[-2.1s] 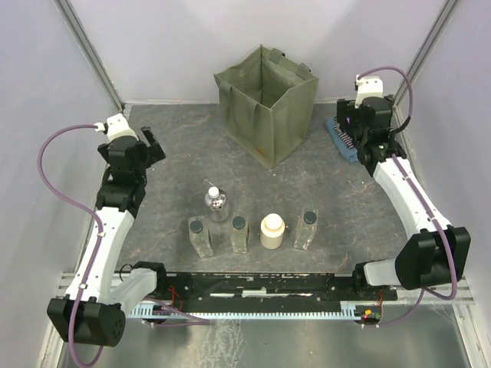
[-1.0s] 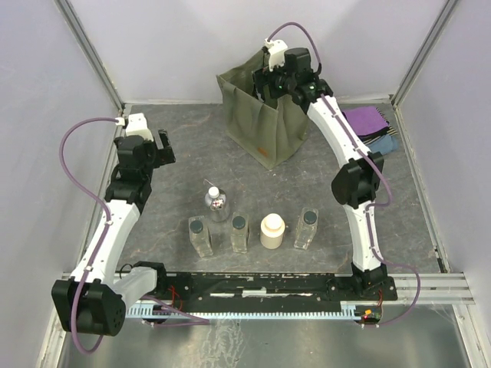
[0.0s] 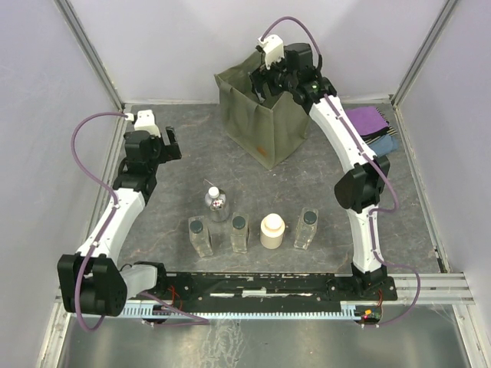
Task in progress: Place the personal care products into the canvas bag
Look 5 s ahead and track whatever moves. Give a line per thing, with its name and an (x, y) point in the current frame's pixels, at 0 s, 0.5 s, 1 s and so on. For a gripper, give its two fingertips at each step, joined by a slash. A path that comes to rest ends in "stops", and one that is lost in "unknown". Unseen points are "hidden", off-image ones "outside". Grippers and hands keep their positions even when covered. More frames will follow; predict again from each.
olive canvas bag: (267, 106) (268, 109) (270, 112) (266, 129) (265, 138) (265, 142) stops
silver bottle with white cap: (217, 205) (217, 205) (217, 205) (217, 205) (217, 205) (217, 205) (217, 205) (217, 205) (217, 205) (218, 198) (230, 161)
robot's left gripper: (148, 146)/(175, 142) (150, 144)/(177, 141) (157, 146)/(183, 144) (164, 138)/(189, 137) (176, 138)/(202, 142) (179, 159)/(204, 166) (200, 175)/(223, 183) (204, 188)/(226, 196) (212, 191)/(219, 193) (211, 184)/(219, 187) (221, 141)/(229, 145)
robot's right gripper: (252, 90)/(271, 74) (241, 102)/(259, 90) (247, 119)/(263, 105) (258, 148)/(270, 133) (265, 159)/(277, 143) (263, 122)/(281, 106) (279, 96)/(305, 83) (298, 89)/(327, 76) (300, 93)/(328, 80) (300, 95)/(328, 82) (300, 98)/(327, 84)

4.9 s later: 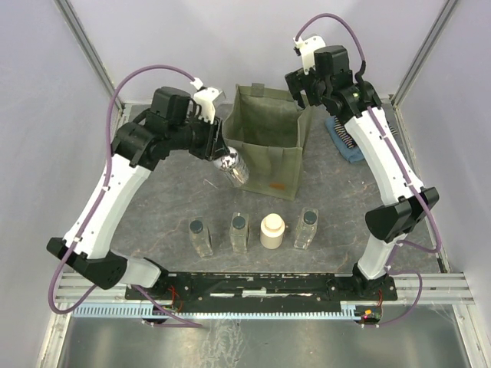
silver bottle with white cap: (231, 165) (226, 143) (229, 123) (231, 107) (239, 103) (249, 117) (250, 127) (252, 136) (254, 146) stops
robot's left gripper: (221, 148)/(229, 152) (220, 117)/(228, 123) (229, 96)/(237, 102) (228, 74)/(237, 80) (238, 70)/(246, 76) (252, 88)/(259, 93) (248, 106)/(255, 110) (249, 115)/(256, 119) (251, 129)/(257, 132) (247, 123)/(264, 134) (232, 84)/(256, 98)
robot's right gripper: (300, 97)/(328, 84) (297, 101)/(324, 88) (298, 100)/(324, 87) (302, 99)/(329, 86) (304, 97)/(331, 84) (303, 102)/(329, 89) (302, 106)/(328, 94) (302, 107)/(328, 94) (302, 108)/(328, 96) (301, 109)/(326, 97) (309, 122)/(337, 113)

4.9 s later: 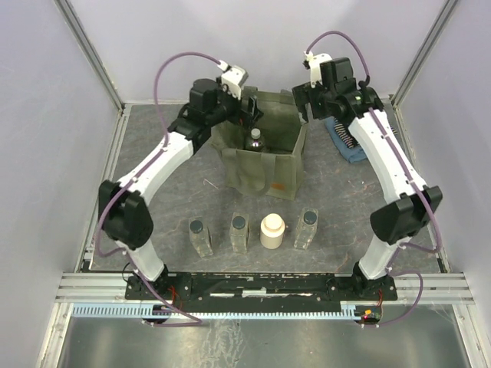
clear square bottle with yellow label: (306, 228) (306, 228) (306, 228) (306, 228) (306, 228) (309, 230) (322, 179) (325, 121) (302, 88) (279, 117) (283, 131)
robot's left gripper: (241, 100)/(262, 113) (214, 74)/(242, 86) (213, 102)/(239, 111) (213, 103)/(239, 113) (213, 107)/(239, 116) (213, 107)/(239, 116) (212, 106)/(238, 115) (210, 108)/(237, 118) (226, 117)/(231, 119) (230, 116)/(230, 116) (233, 115)/(233, 115)
robot's right gripper: (302, 115)/(329, 105) (320, 159)/(350, 152) (315, 208)/(341, 204) (304, 223)/(331, 224) (296, 221)/(323, 221) (302, 227)/(317, 226) (314, 186)/(330, 182) (329, 122)/(346, 117) (301, 87)/(318, 79) (278, 114)/(292, 107) (277, 128)/(291, 122)

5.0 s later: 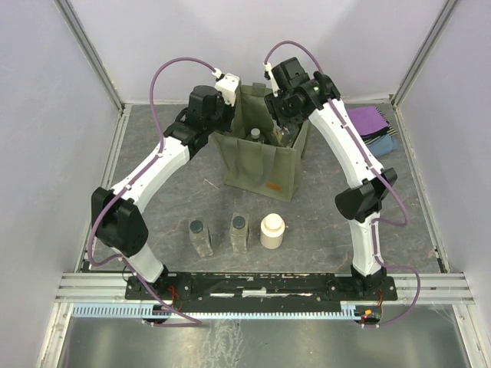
clear square bottle with yellow label: (283, 132) (282, 140) hidden (284, 148) (284, 148) (284, 148) (284, 148) (284, 148) (284, 148) hidden (284, 148)
cream bottle: (272, 231) (272, 231) (272, 231) (272, 231) (272, 231) (272, 231) (272, 231) (272, 231) (276, 221) (290, 191) (296, 142)
robot's right gripper: (277, 128)/(291, 123) (279, 141)/(291, 136) (276, 151)/(287, 145) (274, 128)/(297, 117) (282, 162)/(304, 145) (270, 218)/(284, 196) (265, 237)/(275, 215) (267, 235)/(275, 217) (269, 232)/(275, 219) (284, 200)/(295, 188) (296, 130)/(312, 119)

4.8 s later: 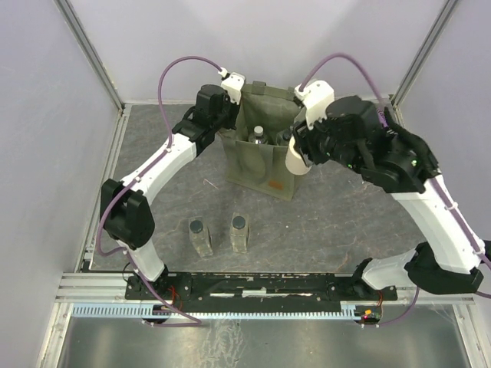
cream bottle: (299, 153) (288, 120) (278, 113) (272, 132) hidden hidden hidden hidden hidden hidden hidden
robot's right gripper: (296, 144)/(311, 133) (280, 92)/(296, 81) (265, 105)/(278, 97) (263, 136)/(275, 129) (266, 141)/(277, 135) (266, 141)/(276, 135) (265, 148)/(278, 140) (268, 119)/(293, 106) (262, 150)/(286, 132) (254, 218)/(266, 195) (237, 238)/(242, 210)

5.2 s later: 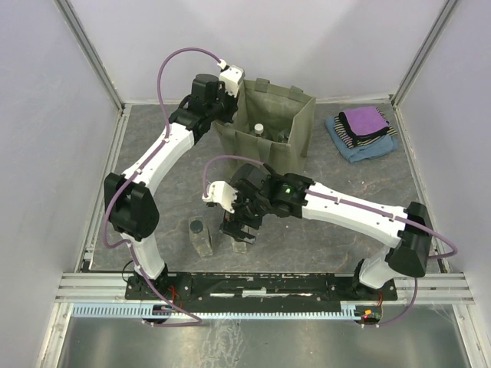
clear square bottle with dark cap: (239, 233) (239, 233) (239, 233) (256, 215) (265, 166) (262, 116) (257, 127) (266, 146) (265, 150) stops
robot's right gripper: (236, 240)/(240, 212) (238, 242)/(242, 215) (234, 243)/(238, 220) (241, 237)/(246, 214) (265, 154)/(284, 134) (262, 101)/(283, 87) (253, 119)/(271, 108) (262, 140)/(279, 130) (259, 143)/(277, 132) (255, 146)/(272, 137) (253, 150)/(271, 142)

